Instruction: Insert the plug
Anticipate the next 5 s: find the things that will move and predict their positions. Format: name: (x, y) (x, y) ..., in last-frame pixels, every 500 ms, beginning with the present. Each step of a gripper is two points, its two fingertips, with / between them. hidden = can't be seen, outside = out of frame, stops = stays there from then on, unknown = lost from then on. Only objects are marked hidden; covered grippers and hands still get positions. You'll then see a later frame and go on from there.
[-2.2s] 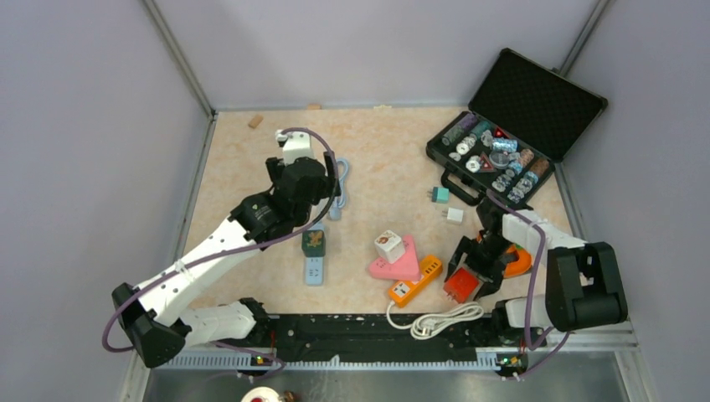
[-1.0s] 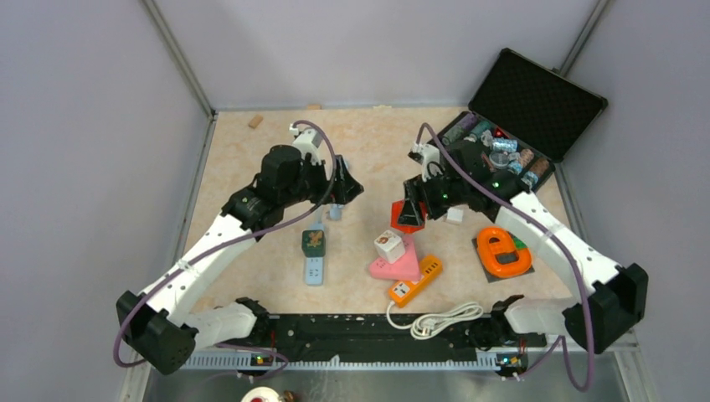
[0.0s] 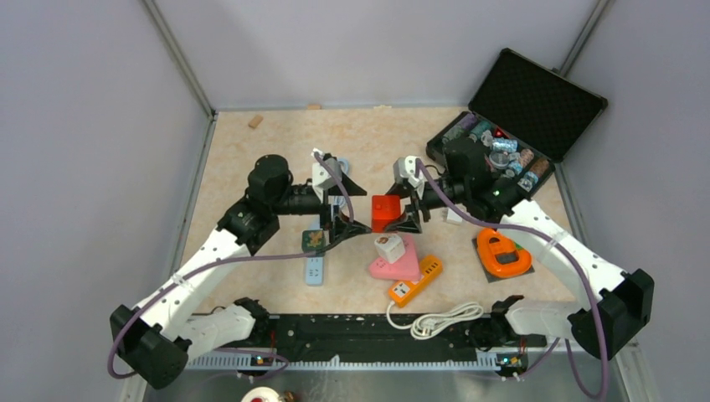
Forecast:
red cube adapter: (386, 212) (381, 209) (380, 208) (376, 209) (346, 211) (279, 209) (261, 207) (260, 206) (291, 214) (307, 230) (309, 229)
light blue power strip: (315, 255) (315, 255) (315, 255) (315, 255) (315, 255) (315, 255) (312, 247) (309, 235) (306, 221) stops
dark green cube adapter: (314, 242) (314, 242) (314, 242) (314, 242) (314, 242) (314, 242) hidden hidden (306, 209) stops
robot's left gripper: (367, 194)/(372, 228) (373, 195)/(377, 225) (377, 197)/(381, 225) (377, 198)/(380, 221) (333, 203)/(345, 221) (257, 205)/(281, 207) (235, 212)/(258, 207) (245, 203)/(268, 200) (275, 210)/(294, 217) (296, 224)/(306, 243) (281, 221)/(291, 238)
robot's right gripper: (382, 226)/(380, 202) (379, 224)/(376, 200) (379, 225)/(376, 201) (380, 222)/(377, 199) (367, 215)/(377, 187) (336, 243)/(340, 213) (323, 291)/(311, 261) (308, 262)/(309, 232) (328, 225)/(336, 196) (333, 203)/(351, 179) (346, 194)/(369, 180)

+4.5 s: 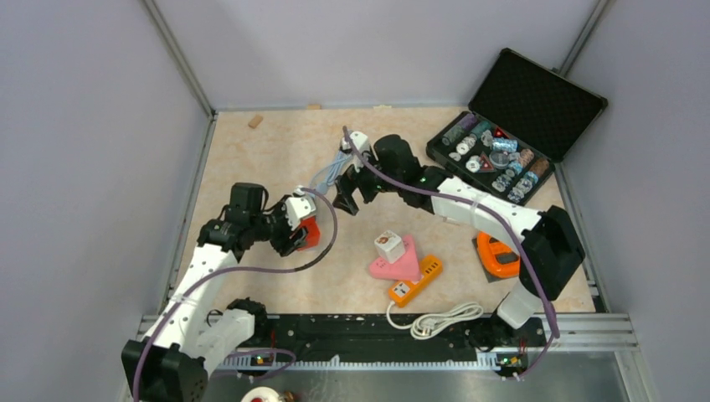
robot's left gripper: (297, 224)/(306, 243) (280, 221)/(290, 238) (297, 220)/(304, 237) (304, 219)/(311, 237) (298, 218)/(303, 237) (301, 221)/(304, 240) stops
robot's right gripper: (334, 202)/(353, 179) (346, 194)/(370, 180) (351, 194)/(375, 179) (349, 197)/(373, 182) (333, 199)/(355, 196) (327, 207)/(348, 209) (317, 215)/(336, 217) (308, 226)/(316, 227) stops

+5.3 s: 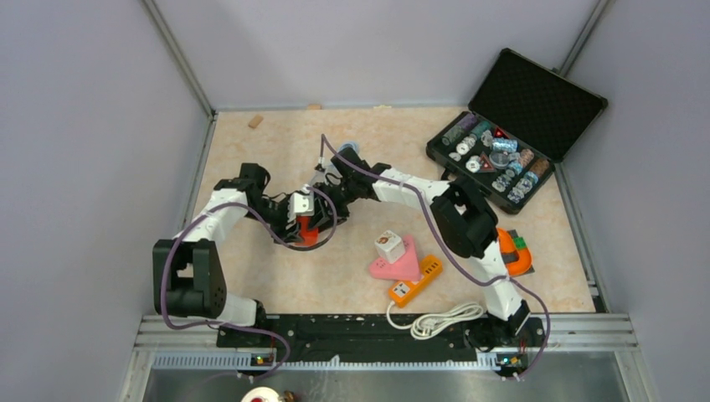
small white plug: hidden hidden hidden hidden hidden hidden (455, 215) (455, 215) (448, 215) (429, 211) (429, 211)
robot's left gripper: (304, 222)/(304, 241) (300, 211)/(307, 239) (279, 201)/(300, 208) (284, 221)/(296, 222) (289, 223)/(296, 223) (268, 204)/(297, 207) (256, 171)/(290, 172) (306, 192)/(323, 177) (347, 197)/(364, 185) (356, 203)/(377, 191) (355, 205)/(378, 197)
robot's right gripper: (307, 231)/(316, 232) (304, 231)/(311, 231) (305, 232)/(312, 231) (306, 232)/(312, 232) (306, 232)/(312, 231) (313, 223)/(319, 221) (388, 166)/(405, 165) (450, 201)/(473, 205) (440, 215)/(459, 219) (405, 210)/(420, 214) (420, 208)/(437, 207)

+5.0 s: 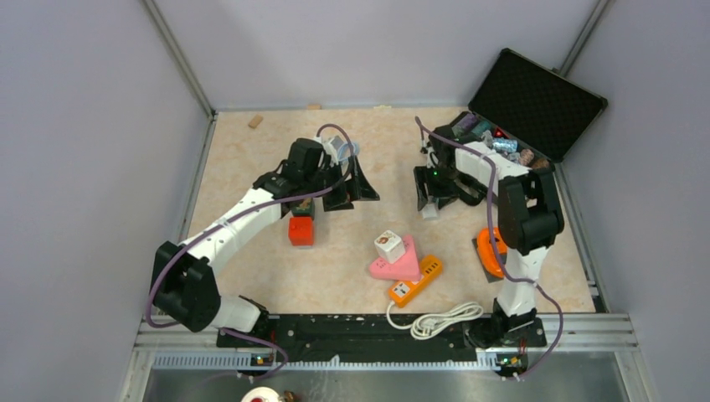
small white plug: (429, 211) (430, 209) (422, 186) (416, 173) hidden hidden hidden (371, 195) (373, 250) (383, 275) (393, 280)
robot's left gripper: (355, 205)/(378, 197) (351, 196)/(376, 190) (350, 186)/(378, 180) (387, 179)/(412, 178) (402, 174)/(418, 172) (406, 169)/(411, 169) (396, 173)/(403, 173) (363, 189)/(370, 194) (367, 250)/(370, 256) (379, 272)/(383, 276) (393, 279)/(398, 285)
robot's right gripper: (420, 209)/(438, 208) (423, 214)/(435, 213) (416, 179)/(425, 186) (413, 170)/(412, 184) (405, 159)/(402, 173) (405, 163)/(403, 177) (401, 165)/(400, 184) (412, 182)/(425, 201) (421, 228)/(442, 240) (425, 251)/(447, 263) (427, 263)/(447, 273)

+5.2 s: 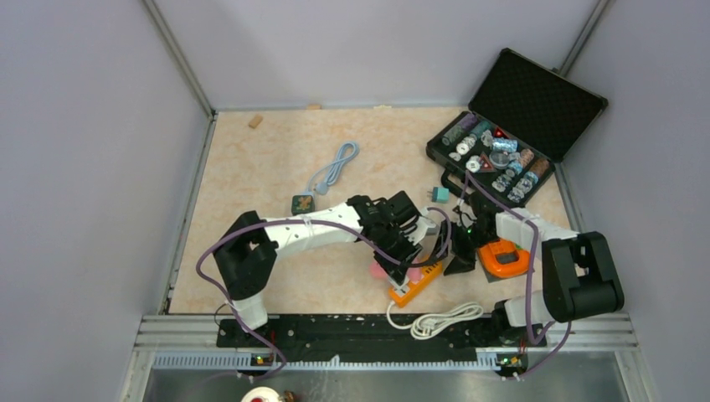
small white plug: (397, 282) (397, 285) (395, 285) (395, 286) (394, 287) (389, 287) hidden hidden (393, 243) (385, 246) (376, 253)
robot's left gripper: (396, 277)/(401, 282) (391, 279)/(396, 285) (389, 280)/(395, 286) (390, 281)/(396, 286) (393, 283)/(399, 288) (384, 278)/(390, 283) (383, 274)/(390, 280) (387, 273)/(392, 280) (383, 257)/(389, 264) (361, 240)/(367, 245) (370, 251)/(376, 256)
robot's right gripper: (428, 264)/(443, 273) (428, 268)/(438, 273) (428, 268)/(436, 273) (427, 268)/(436, 273) (426, 270)/(430, 274) (423, 270)/(426, 273) stops

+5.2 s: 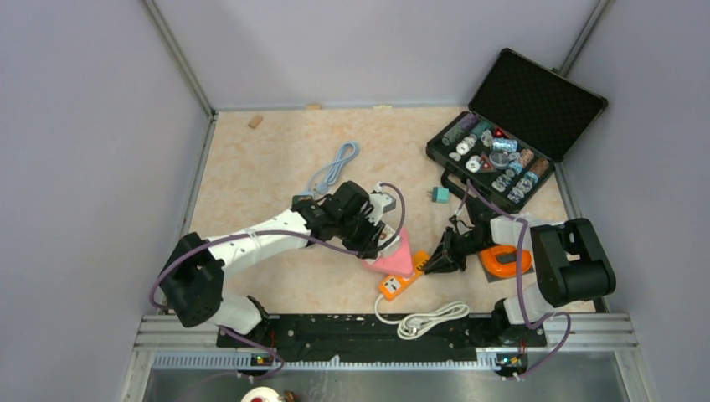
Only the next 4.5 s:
small white plug: (373, 255) (375, 256) hidden hidden (296, 223) (296, 227) (298, 226) (298, 225) hidden hidden
robot's left gripper: (370, 250)/(376, 255) (375, 253)/(380, 258) (372, 248)/(378, 254) (325, 208)/(334, 210) (293, 211)/(303, 210) (291, 219)/(300, 218) (293, 218)/(302, 217) (294, 217)/(303, 216) (294, 222)/(303, 220) (299, 223)/(307, 220)

